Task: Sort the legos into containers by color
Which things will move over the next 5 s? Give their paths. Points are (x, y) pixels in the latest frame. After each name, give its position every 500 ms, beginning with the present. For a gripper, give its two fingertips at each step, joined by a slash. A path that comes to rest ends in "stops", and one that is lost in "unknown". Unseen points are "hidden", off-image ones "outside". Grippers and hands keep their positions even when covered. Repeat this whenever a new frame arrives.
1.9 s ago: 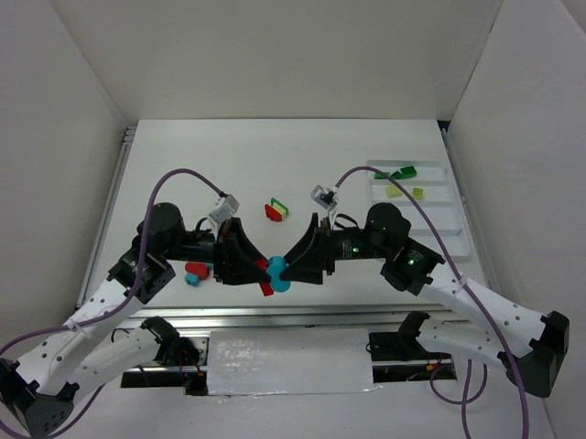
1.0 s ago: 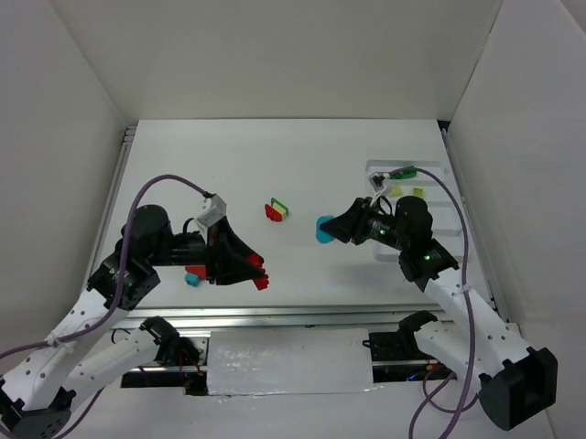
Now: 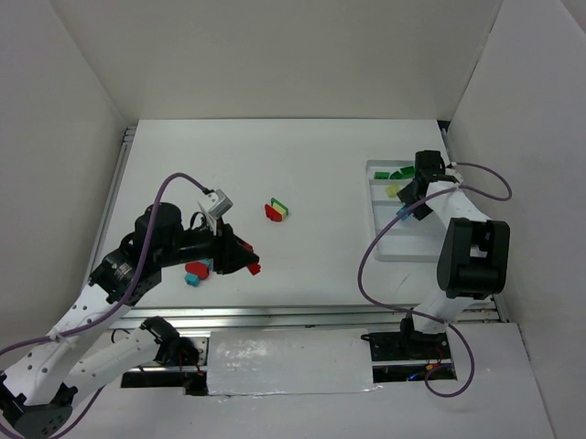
red rectangular lego brick: (250, 259) (301, 244) (354, 230) (390, 226) (394, 232) (387, 241) (387, 241) (387, 241) hidden hidden hidden
red curved lego brick: (273, 213) hidden hidden (273, 213) (273, 213) (273, 213) (273, 213) (273, 213) (273, 214) (274, 216) (276, 227)
lime lego brick: (278, 209) hidden hidden (278, 209) (278, 209) (278, 209) (278, 209) (278, 209) (280, 211) (281, 214) (286, 219)
flat green lego brick: (280, 206) hidden hidden (280, 206) (280, 206) (280, 206) (280, 206) (280, 206) (282, 209) (285, 213) (289, 218)
robot's left gripper: (252, 248)/(259, 257) (275, 238)/(283, 243) (359, 218)/(368, 224) (394, 212)/(404, 218) (390, 220)/(404, 227) (382, 233)/(399, 243) (320, 184)/(351, 184) (172, 198)/(206, 187) (160, 226)/(195, 220) (162, 224)/(196, 218) (181, 225)/(213, 221)
robot's right gripper: (405, 202)/(416, 216) (404, 175)/(424, 198) (411, 183)/(435, 204) (410, 204)/(432, 220) (402, 211)/(425, 226) (401, 211)/(424, 226) (377, 218)/(399, 229) (290, 210)/(319, 209) (263, 203)/(287, 189) (267, 221)/(289, 207) (274, 233)/(289, 224)

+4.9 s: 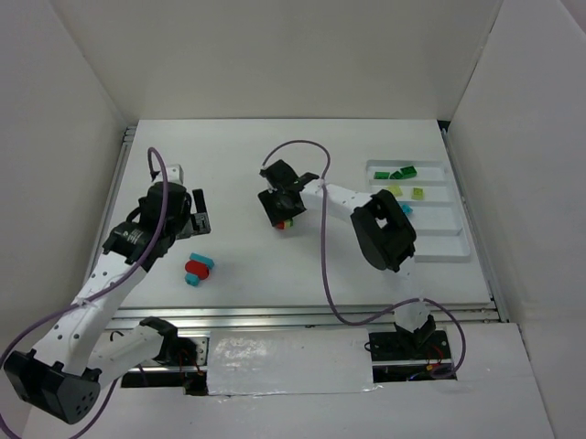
red curved lego brick: (278, 222) (265, 246) (269, 246) (274, 242) (279, 239) (298, 231) (383, 216) (405, 235) (413, 239) stops
lime lego brick: (286, 219) hidden hidden hidden (310, 275) (315, 276) stops
flat green lego brick: (289, 218) hidden hidden (287, 240) (306, 272) (312, 275) stops
robot's left gripper: (171, 224)/(204, 219) (250, 236)/(269, 227) (272, 243)/(285, 234) (279, 241)/(286, 238) (270, 226)/(278, 226) (293, 223)/(299, 225) (389, 207)/(397, 211) (407, 223)/(419, 230) (398, 222)/(419, 232) (259, 151)/(291, 144) (200, 218)/(234, 223)
robot's right gripper: (273, 224)/(288, 217) (263, 258)/(272, 243) (269, 252)/(280, 237) (263, 252)/(282, 232) (296, 240)/(312, 224) (340, 224)/(363, 218) (388, 228)/(410, 229) (399, 241)/(420, 241) (397, 244)/(418, 243) (344, 241)/(368, 248) (305, 267)/(330, 274)

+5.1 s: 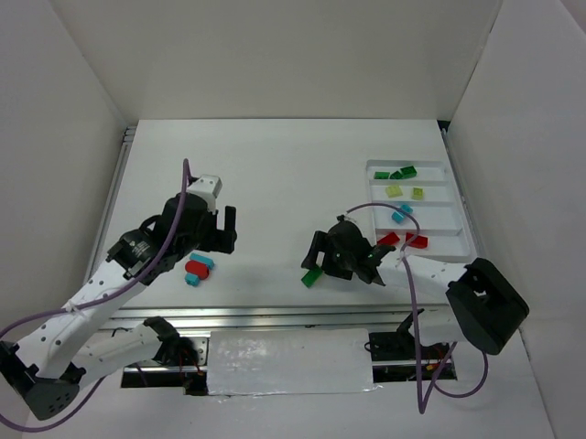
flat green lego brick: (312, 275) (309, 276) (308, 276) (306, 277) (305, 277) (302, 255) (306, 246) (310, 240) hidden hidden hidden
robot's left gripper: (203, 228)/(235, 234) (211, 233)/(242, 241) (213, 234)/(243, 242) (214, 234)/(244, 242) (217, 235)/(246, 243) (239, 239)/(262, 250) (283, 244)/(304, 263) (290, 235)/(312, 253) (306, 242)/(322, 263) (309, 255)/(315, 263) (309, 257)/(315, 266)
robot's right gripper: (303, 265)/(327, 272) (306, 265)/(326, 272) (306, 265)/(324, 271) (304, 268)/(320, 273) (304, 267)/(317, 271) (300, 244)/(313, 248) (302, 225)/(314, 229) (307, 227)/(319, 231) (303, 234)/(314, 237) (301, 238)/(310, 238) (298, 241)/(309, 241)

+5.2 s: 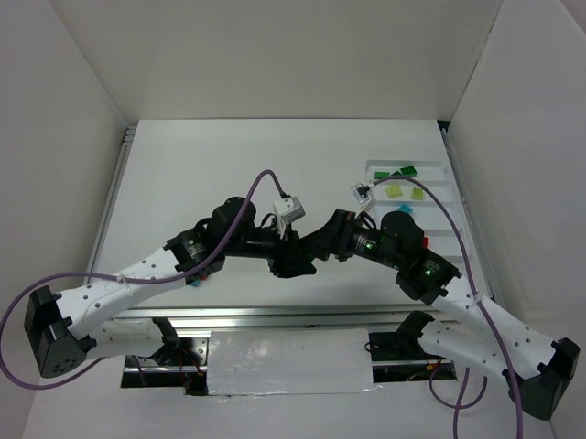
lime lego brick: hidden (309, 247) (307, 262) (303, 282) (309, 278) (309, 281) (305, 272) (297, 255) (295, 248) (298, 248) (300, 247)
flat green lego brick: hidden (306, 252) (301, 267) (294, 286) (300, 284) (299, 285) (294, 279) (289, 258) (288, 248) stops
robot's left gripper: (311, 258)/(316, 269) (311, 259)/(315, 269) (312, 291)/(304, 303) (306, 303)/(295, 313) (312, 299)/(302, 308) (311, 300)/(301, 310) (316, 262)/(308, 286) (277, 224)/(291, 250) (280, 245)/(286, 275) (287, 248)/(291, 268) (289, 251)/(291, 263)
robot's right gripper: (295, 242)/(309, 242) (319, 240)/(327, 235) (323, 293)/(320, 253) (331, 303)/(317, 256) (317, 294)/(303, 256) (305, 292)/(297, 274) (300, 285)/(293, 268) (285, 253)/(287, 241) (293, 243)/(296, 233) (292, 252)/(292, 241) (291, 257)/(290, 234)

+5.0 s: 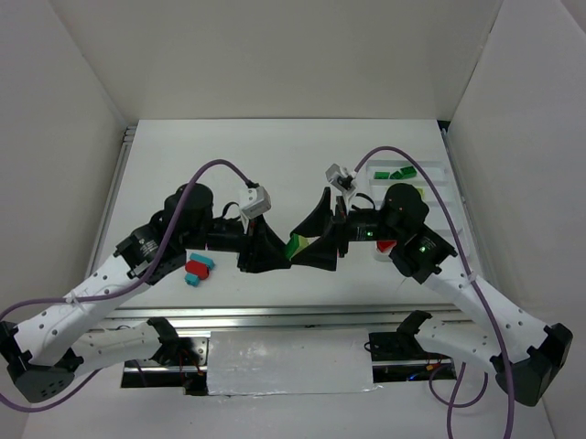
flat green lego brick: (292, 247) (288, 245) (288, 243) (292, 242) (291, 242) (289, 242) (287, 242) (285, 242) (287, 242) (289, 242) (286, 236)
robot's left gripper: (289, 251)/(291, 263) (287, 249)/(289, 262) (289, 248)/(291, 261) (286, 246)/(289, 258) (286, 245)/(289, 257) (285, 244)/(287, 256) (284, 246)/(286, 257) (282, 239)/(287, 260) (286, 244)/(290, 263) stops
robot's right gripper: (291, 257)/(290, 234) (298, 256)/(294, 238) (296, 251)/(293, 240) (302, 252)/(299, 241) (304, 255)/(300, 242) (304, 253)/(298, 236) (291, 249)/(288, 239) (289, 248)/(288, 237) (292, 245)/(290, 235) (294, 246)/(292, 235) (298, 253)/(295, 241)

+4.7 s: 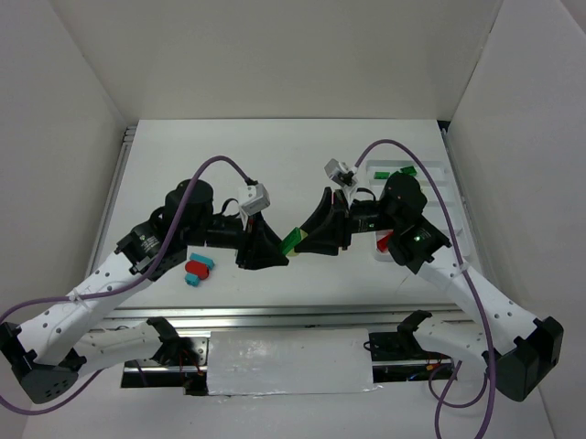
lime lego brick: (296, 244) (319, 238) (376, 193) (405, 179) (408, 188) (408, 190) (408, 190) (408, 190) (408, 190) hidden (408, 190)
flat green lego brick: (289, 241) (278, 228) (259, 206) (252, 216) (253, 217) (269, 221) (289, 225) (293, 227) (302, 209) (357, 163) (415, 162)
robot's left gripper: (286, 248)/(289, 260) (279, 235)/(283, 247) (252, 216)/(262, 222) (244, 227)/(255, 233) (245, 228)/(255, 235) (252, 231)/(262, 238) (287, 237)/(290, 245) (291, 237)/(294, 244) (287, 225)/(297, 242) (225, 225)/(255, 233) (212, 236)/(243, 244)
robot's right gripper: (294, 247)/(292, 236) (301, 262)/(298, 251) (371, 187)/(379, 193) (405, 171)/(413, 178) (407, 175)/(416, 186) (390, 167)/(409, 188) (306, 209)/(310, 200) (293, 222)/(289, 212) (290, 215)/(289, 210) (381, 144)/(387, 153) (425, 154)/(430, 163)

